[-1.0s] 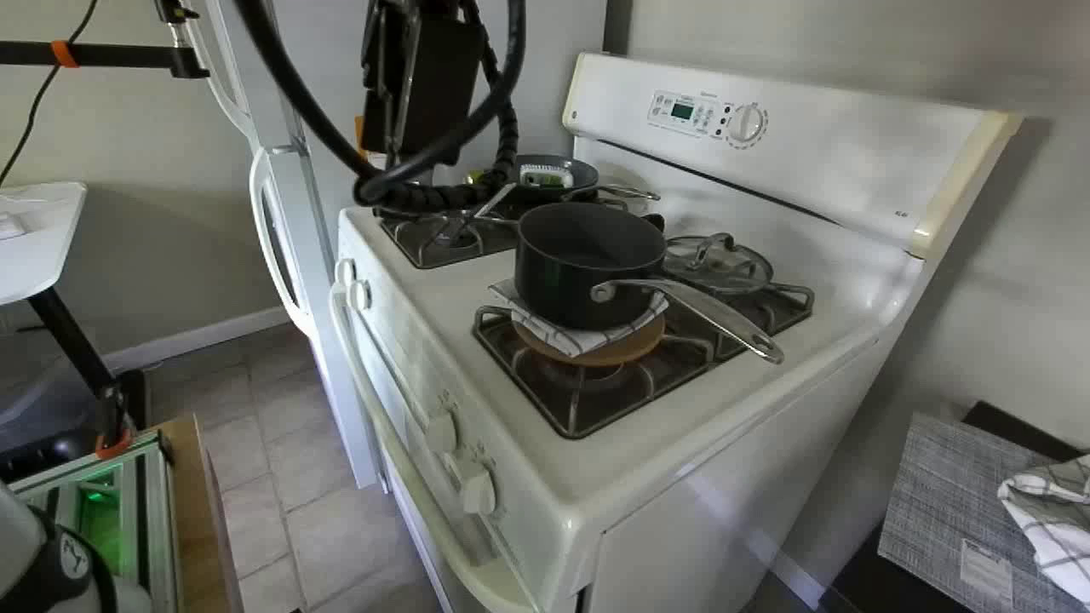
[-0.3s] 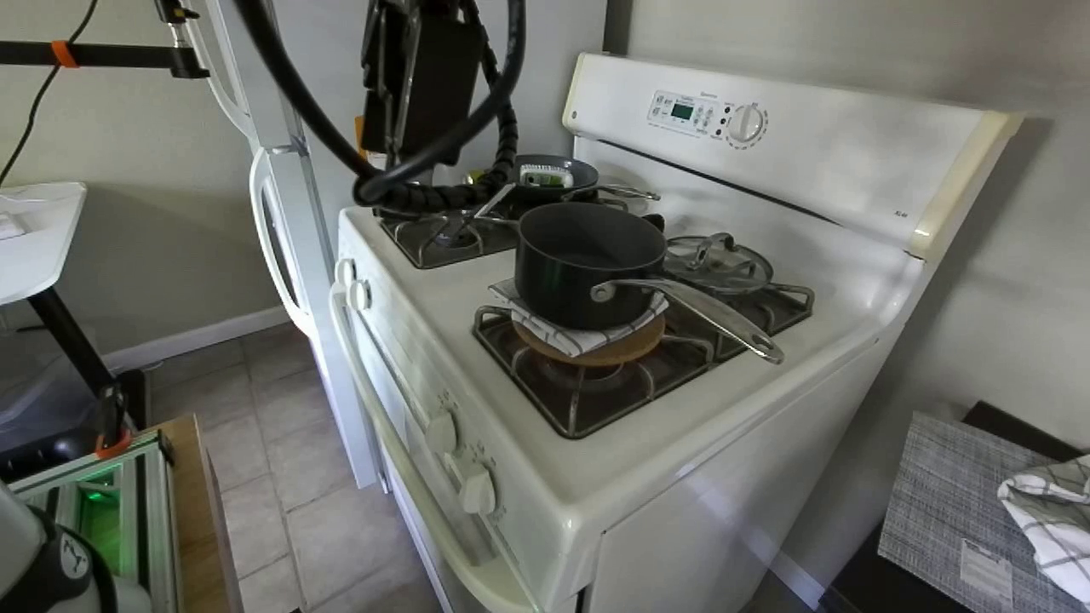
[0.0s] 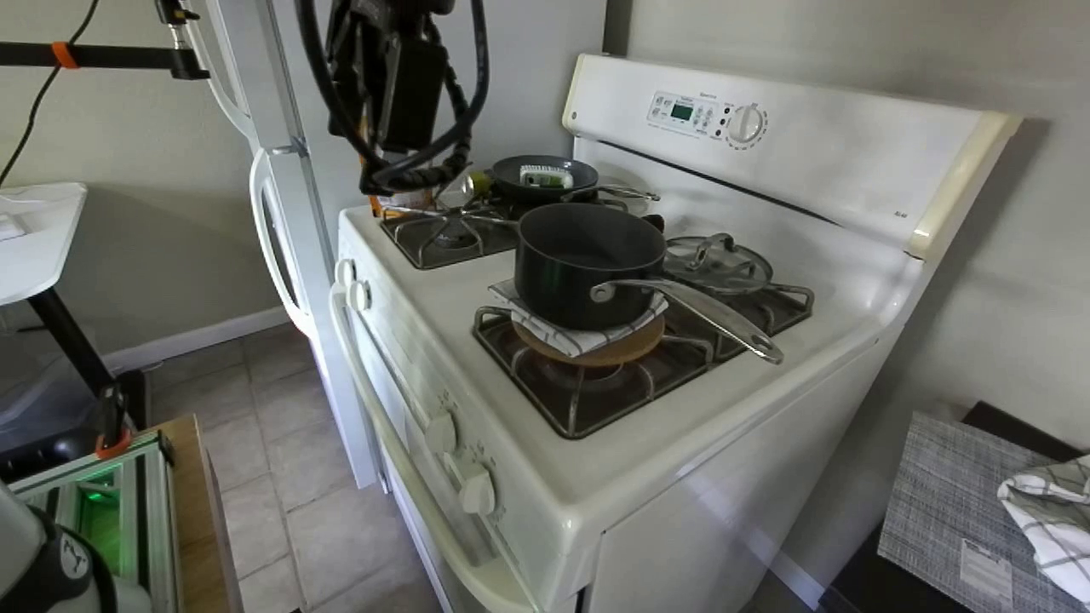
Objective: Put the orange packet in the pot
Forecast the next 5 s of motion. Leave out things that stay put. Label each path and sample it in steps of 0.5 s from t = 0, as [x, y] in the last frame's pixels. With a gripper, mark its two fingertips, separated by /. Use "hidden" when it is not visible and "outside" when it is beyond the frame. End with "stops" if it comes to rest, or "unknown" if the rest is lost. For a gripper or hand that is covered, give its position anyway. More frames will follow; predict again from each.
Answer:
orange dried mango packet: [397, 162] [397, 162] [397, 162] [397, 162] [397, 162] [399, 162] [397, 162] [397, 122] [482, 53] [597, 8] [630, 46]
black robot gripper: [353, 138]/[417, 136] [270, 93]/[330, 100] [262, 63]/[318, 73] [321, 91]/[350, 89] [380, 120]/[381, 104] [406, 135]/[398, 115] [401, 133]/[398, 124] [400, 89]/[398, 84] outside outside outside

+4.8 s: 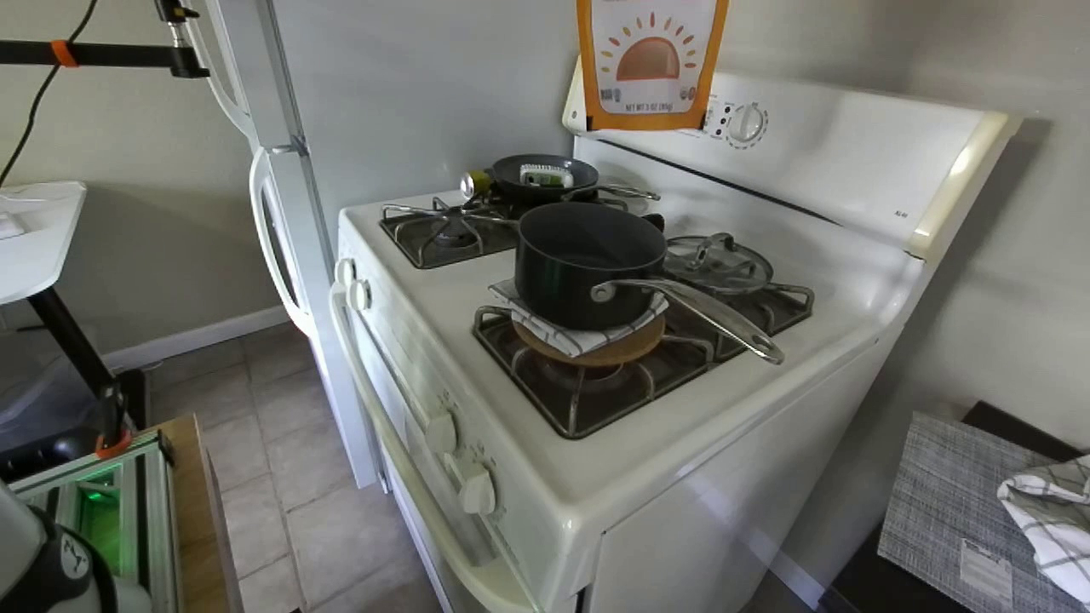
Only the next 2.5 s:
orange dried mango packet: [654, 19] [597, 86] [581, 126] [593, 143] [606, 169] [603, 204]
black robot gripper: outside [605, 10]/[603, 3] [584, 60]/[586, 53] [597, 77]/[599, 71] [611, 105]/[613, 99] [611, 136]/[614, 104]

